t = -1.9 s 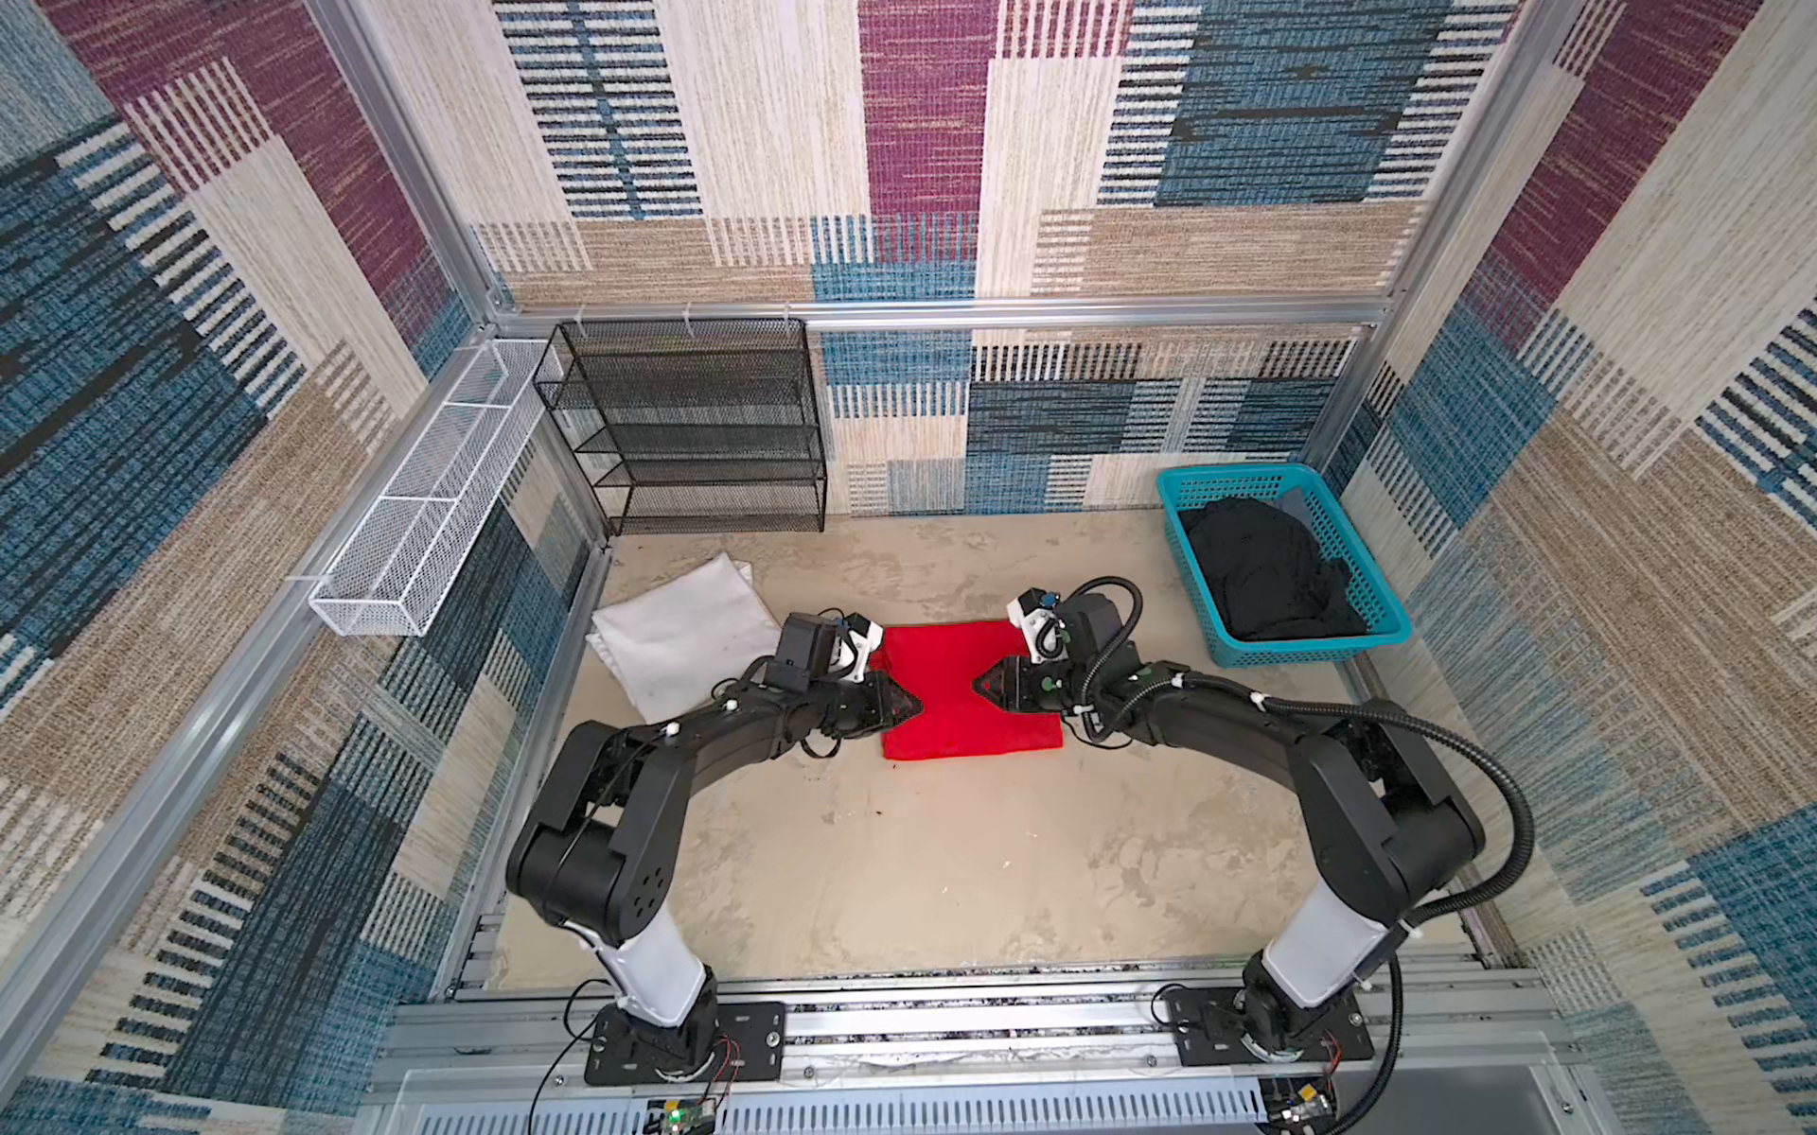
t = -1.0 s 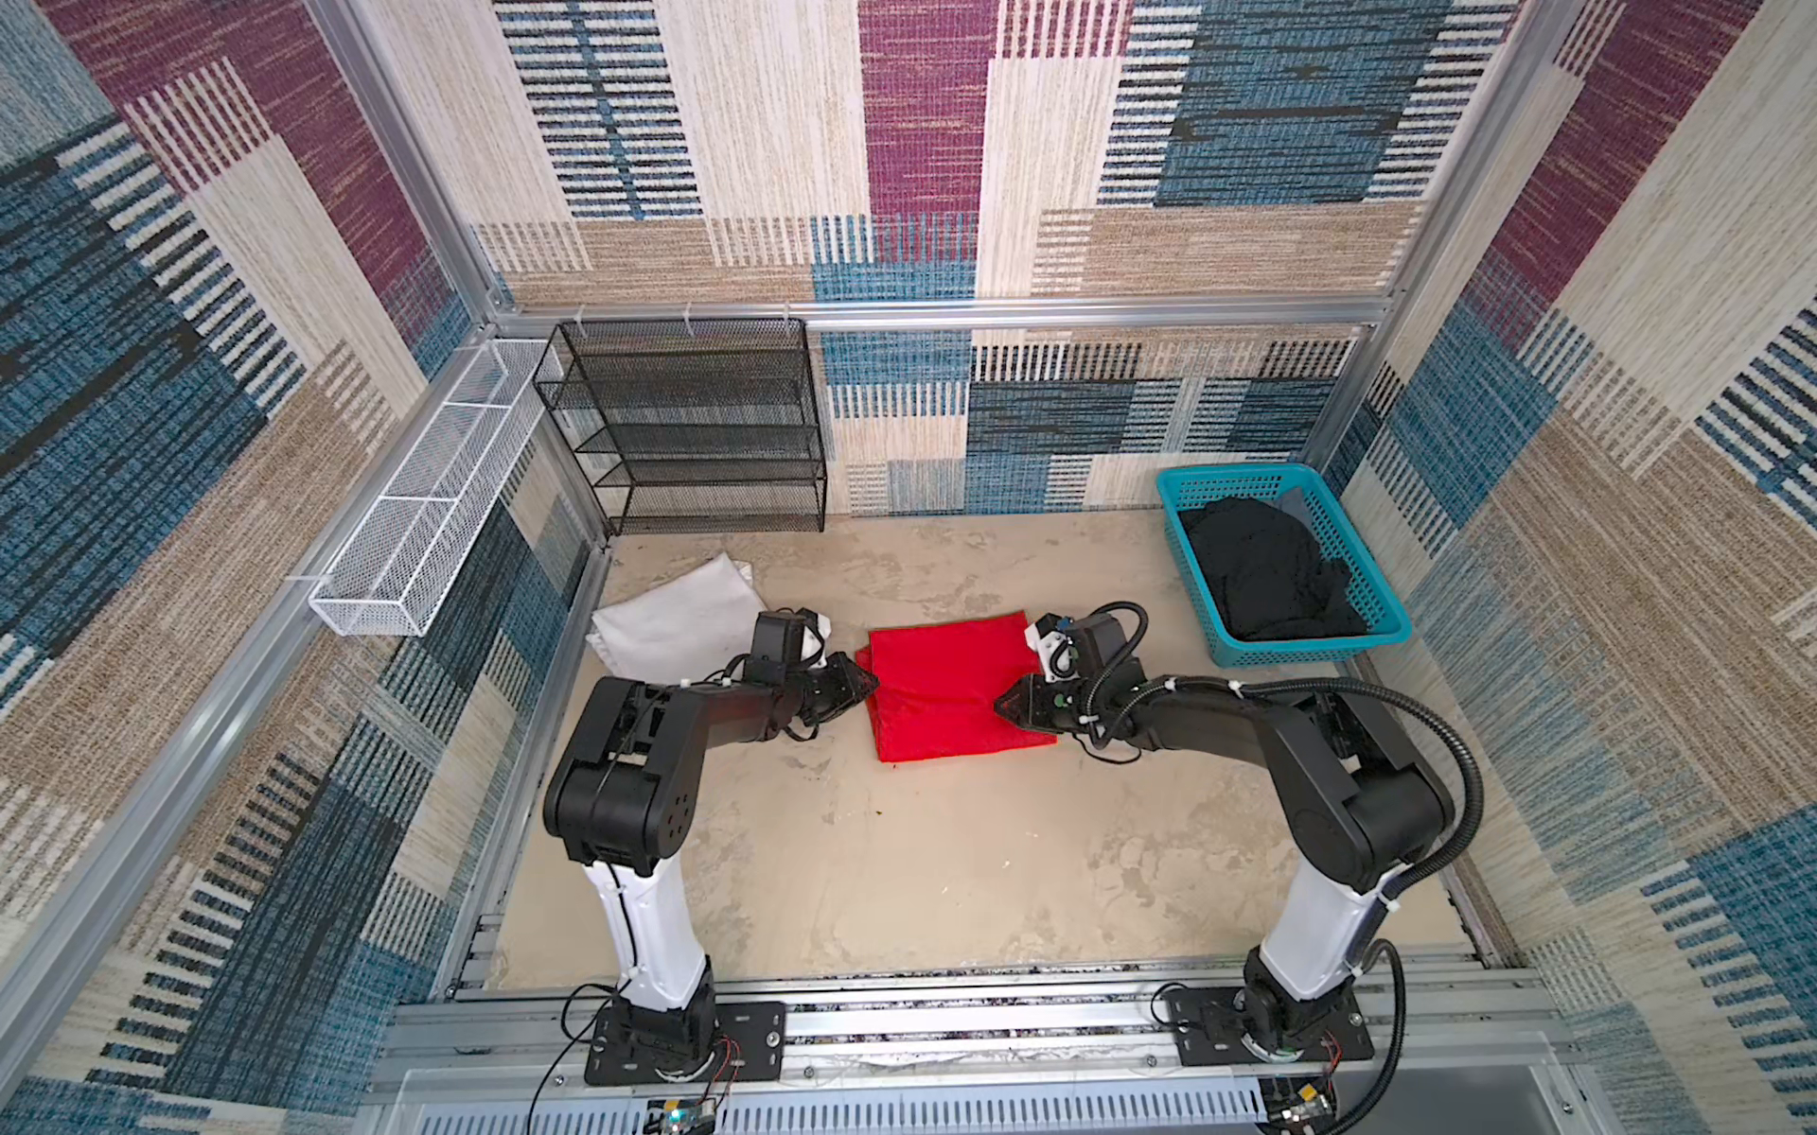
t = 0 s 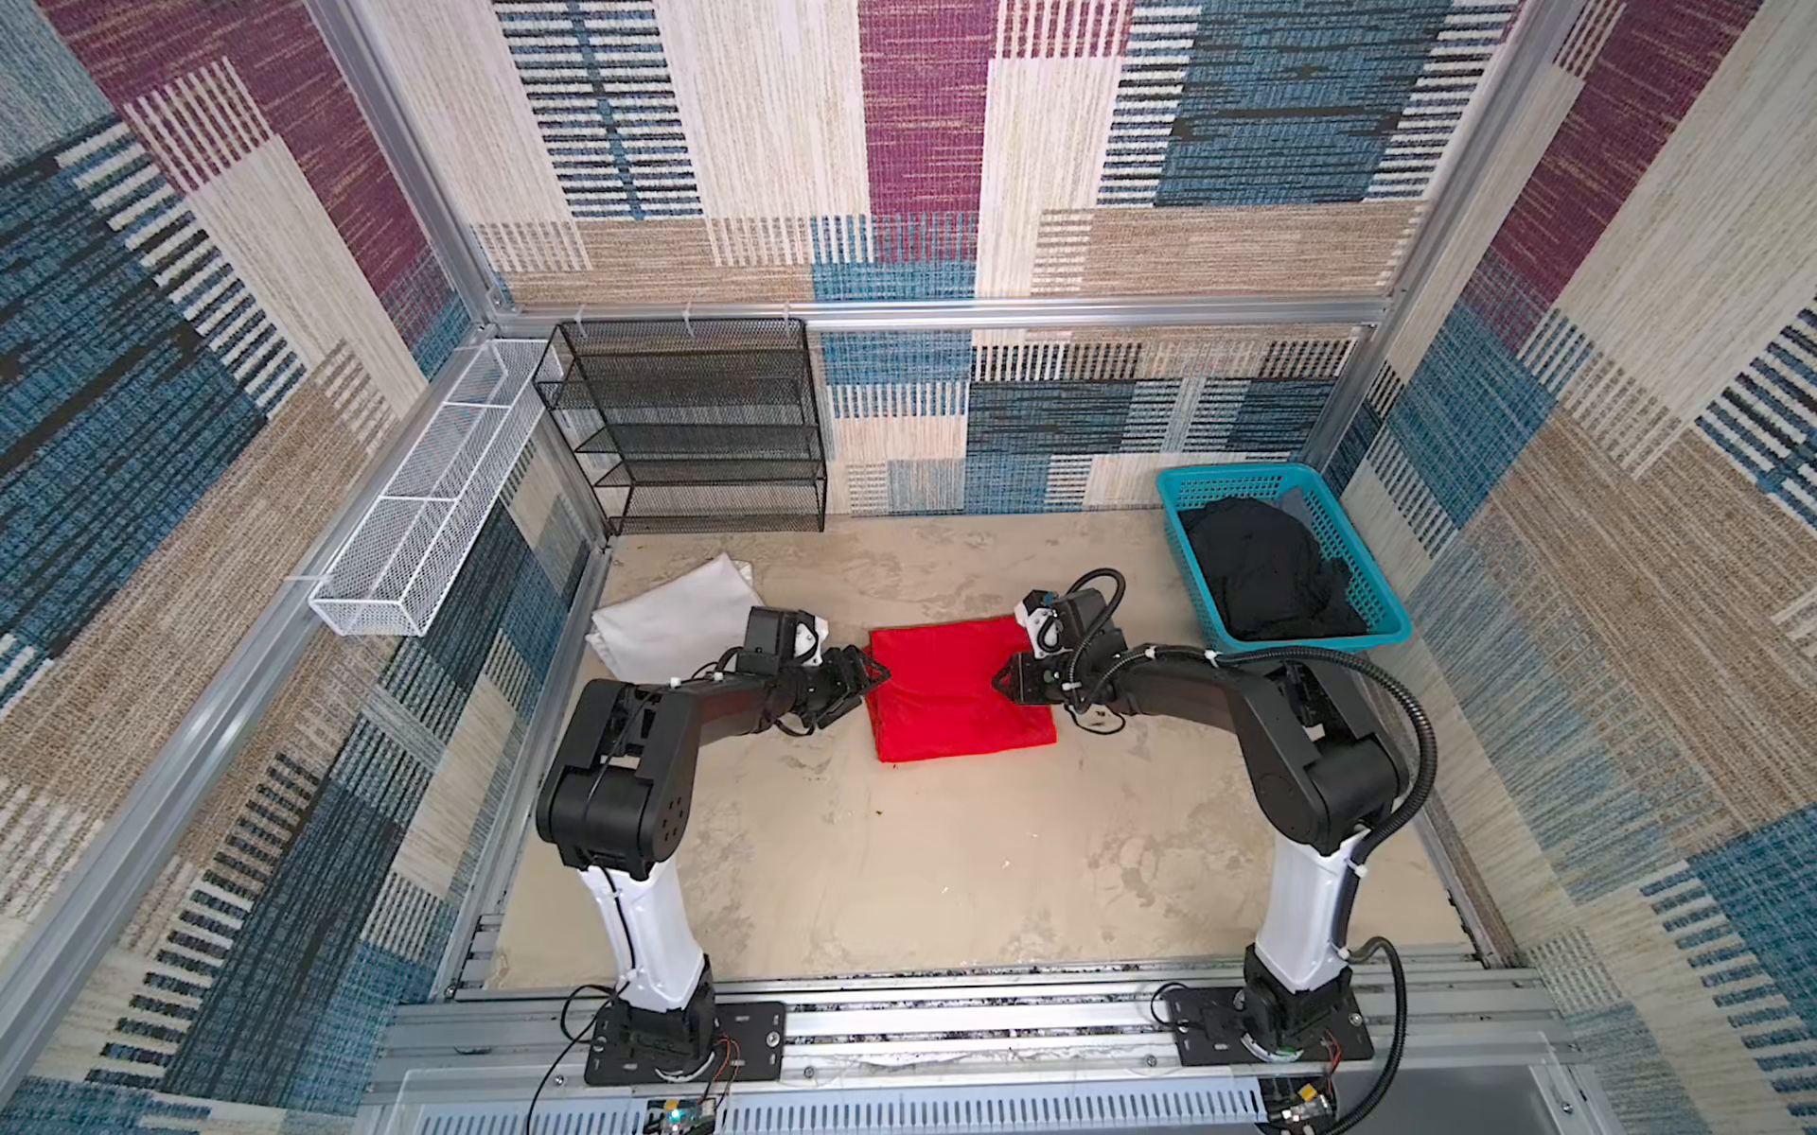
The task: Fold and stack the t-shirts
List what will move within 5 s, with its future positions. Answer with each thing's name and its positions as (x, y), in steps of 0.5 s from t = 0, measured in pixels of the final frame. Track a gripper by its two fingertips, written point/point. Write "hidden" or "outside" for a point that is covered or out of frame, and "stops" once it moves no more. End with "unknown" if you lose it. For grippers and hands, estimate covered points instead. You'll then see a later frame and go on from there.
red folded t-shirt: (957, 687) (959, 687) (932, 671) (879, 646) (820, 619) (761, 593) (739, 597) (717, 601) (708, 613) (693, 636) (690, 641)
left gripper: (889, 670)/(883, 678) (896, 679)/(890, 685) (881, 640)/(873, 648) (836, 599)/(827, 610) (784, 561)/(776, 575) (732, 522)/(724, 539) (701, 535)/(693, 552) (670, 548)/(662, 565) (653, 573)/(647, 588) (641, 604)/(633, 616) (664, 662)/(653, 678)
right gripper: (994, 678)/(999, 687) (991, 673)/(997, 682) (979, 657)/(985, 665) (965, 666)/(971, 675) (951, 684)/(957, 692) (937, 701)/(943, 709) (934, 707)/(939, 716) (932, 714)/(935, 722) (927, 722)/(929, 730) (921, 737)/(926, 746) (915, 750)/(919, 760)

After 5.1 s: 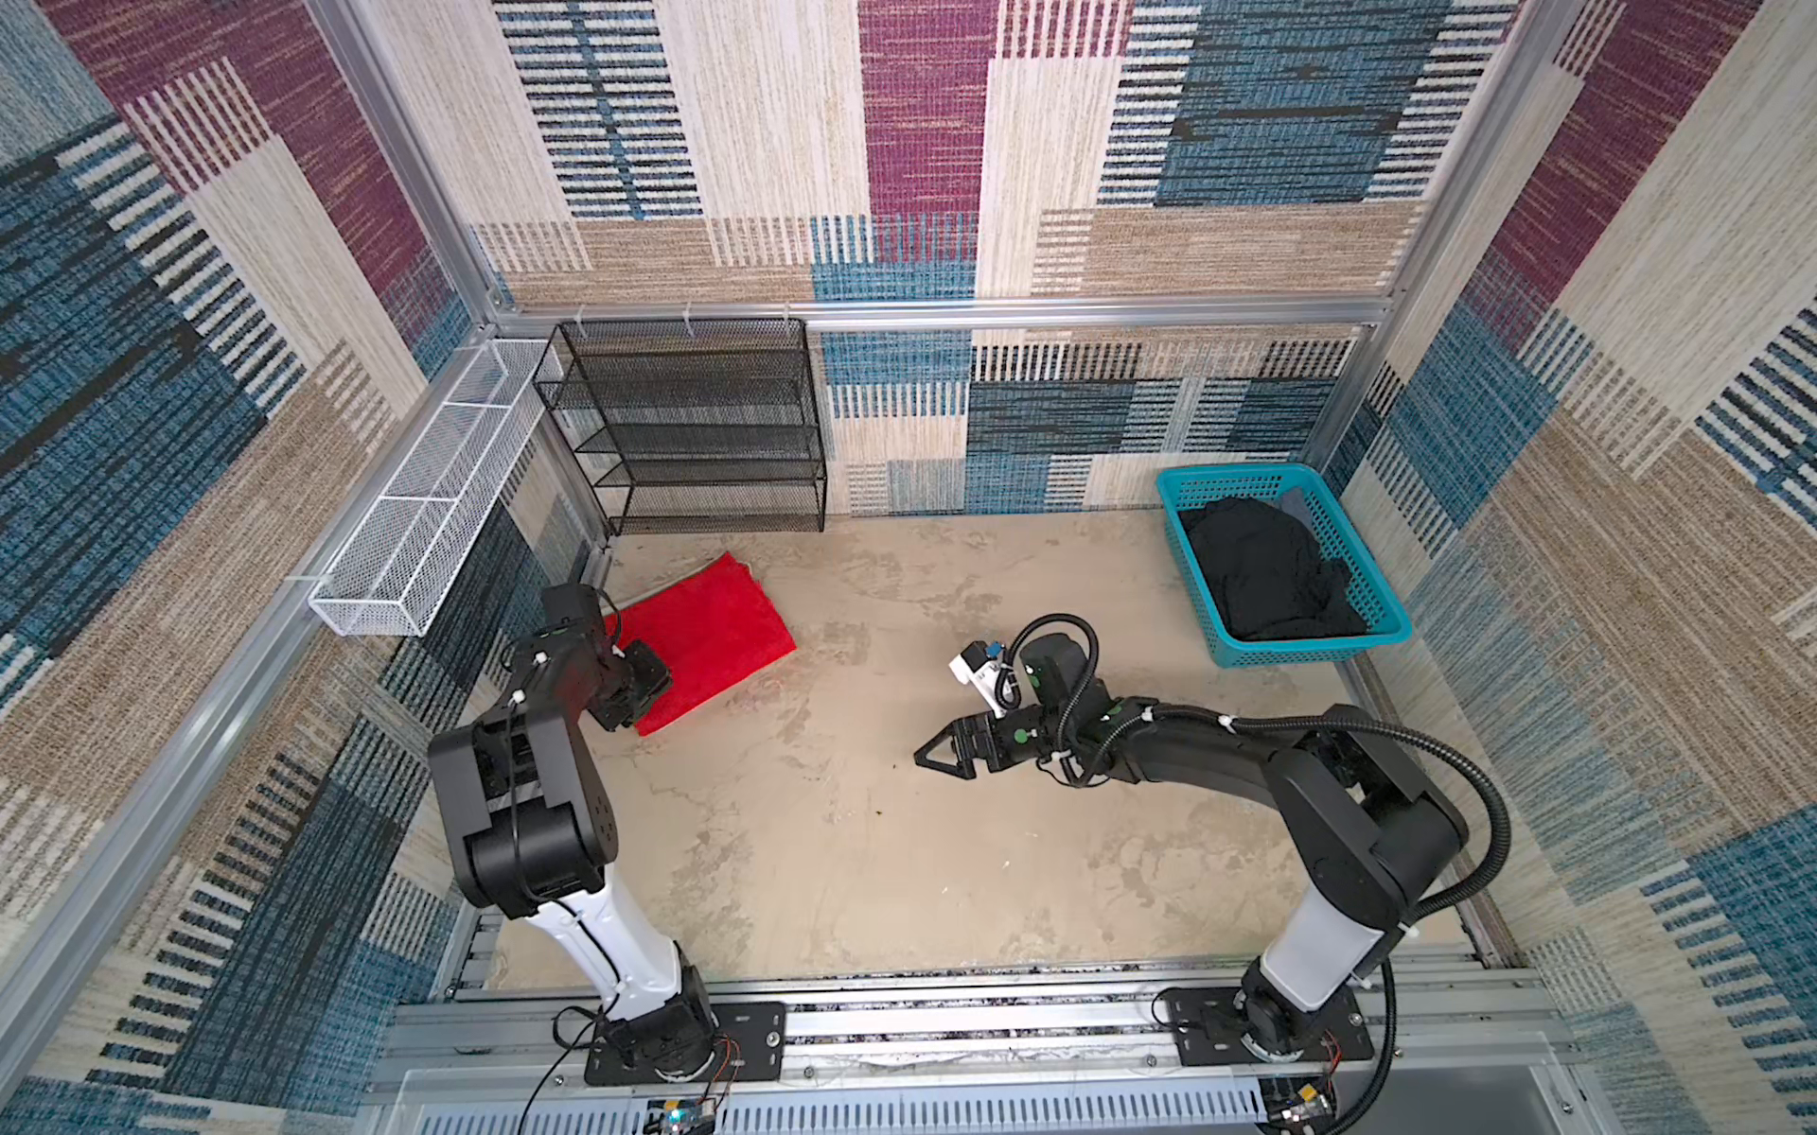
left gripper: (670, 675)/(659, 692) (656, 640)/(644, 655) (647, 615)/(637, 629) (657, 604)/(648, 618) (710, 611)/(702, 630) (746, 709)/(759, 748) (696, 751)/(726, 797) (726, 722)/(744, 771) (750, 680)/(763, 733) stops
right gripper: (914, 752)/(917, 763) (912, 752)/(915, 763) (909, 751)/(911, 761) (903, 741)/(906, 749) (936, 699)/(943, 717) (1082, 669)/(1099, 729) (1165, 690)/(1156, 752) (1160, 714)/(1156, 773) (1149, 689)/(1151, 754) (1161, 658)/(1161, 724) (1156, 659)/(1157, 725)

